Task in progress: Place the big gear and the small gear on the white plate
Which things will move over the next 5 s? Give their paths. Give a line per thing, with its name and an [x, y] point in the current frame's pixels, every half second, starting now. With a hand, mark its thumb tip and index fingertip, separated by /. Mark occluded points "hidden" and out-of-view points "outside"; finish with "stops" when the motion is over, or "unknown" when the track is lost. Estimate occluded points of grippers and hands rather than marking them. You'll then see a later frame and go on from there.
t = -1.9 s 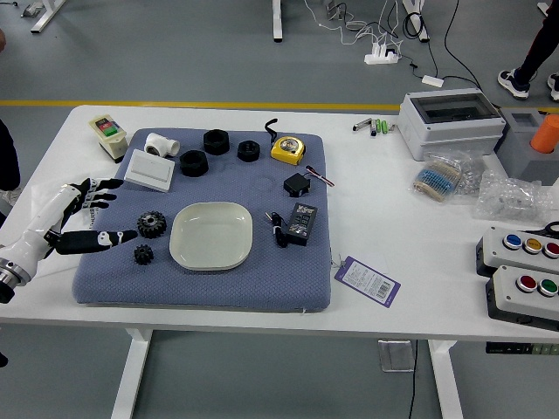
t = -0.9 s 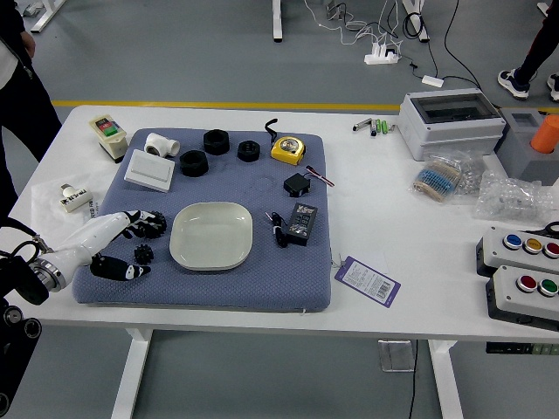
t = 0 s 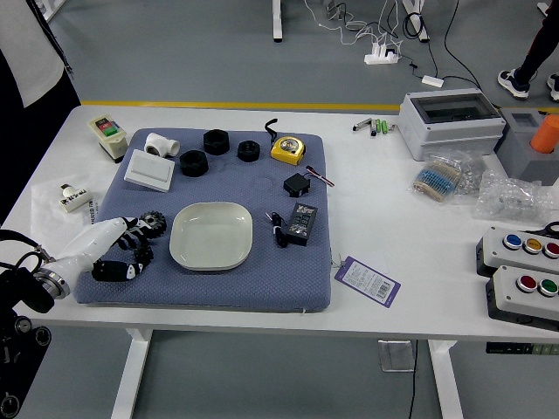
small black gear: [143, 255] [145, 256] [171, 237] [198, 231] [224, 238] [237, 239] stops
white and black robot hand: [142, 264]/[151, 231] [144, 264]/[150, 247] [170, 247]/[177, 230] [198, 241]/[208, 218] [216, 249]/[230, 210] [202, 241]/[210, 189] [167, 221]/[179, 172] [154, 232]/[176, 186] [150, 238]/[176, 196] [148, 236]/[169, 199] [149, 235]/[165, 212]

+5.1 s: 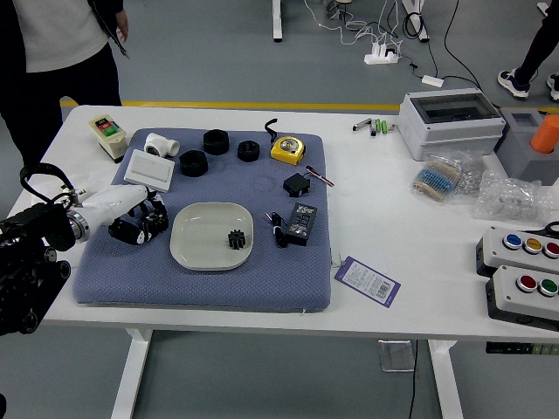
big black gear: [155, 222] [155, 213] [148, 221] [151, 219] [150, 218] [150, 218] [150, 216] [149, 215] [160, 194] [184, 204] [191, 222]
white and black robot hand: [149, 235]/[164, 215] [151, 224]/[163, 205] [152, 210]/[166, 197] [152, 216]/[170, 195] [151, 231]/[172, 194] [149, 234]/[169, 198] [150, 233]/[167, 209] [149, 231]/[162, 212] [160, 212]/[176, 190] [181, 222]/[201, 199] [188, 241]/[207, 218]

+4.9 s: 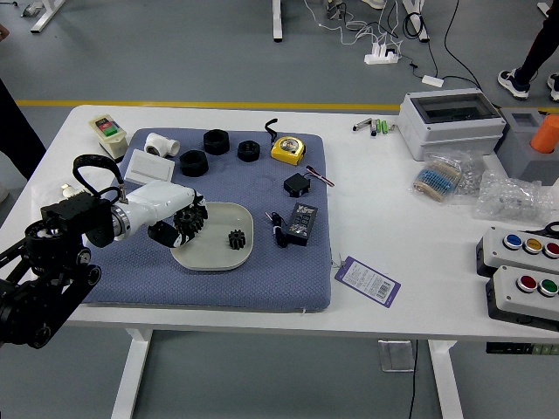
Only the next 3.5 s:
big black gear: [189, 220] [198, 231] [201, 238] stops
white and black robot hand: [186, 238]/[205, 216] [197, 250]/[216, 227] [198, 260]/[219, 230] [190, 235]/[204, 191] [168, 205]/[166, 163] [125, 200]/[123, 186] [48, 172]/[91, 179] [43, 168]/[86, 172]

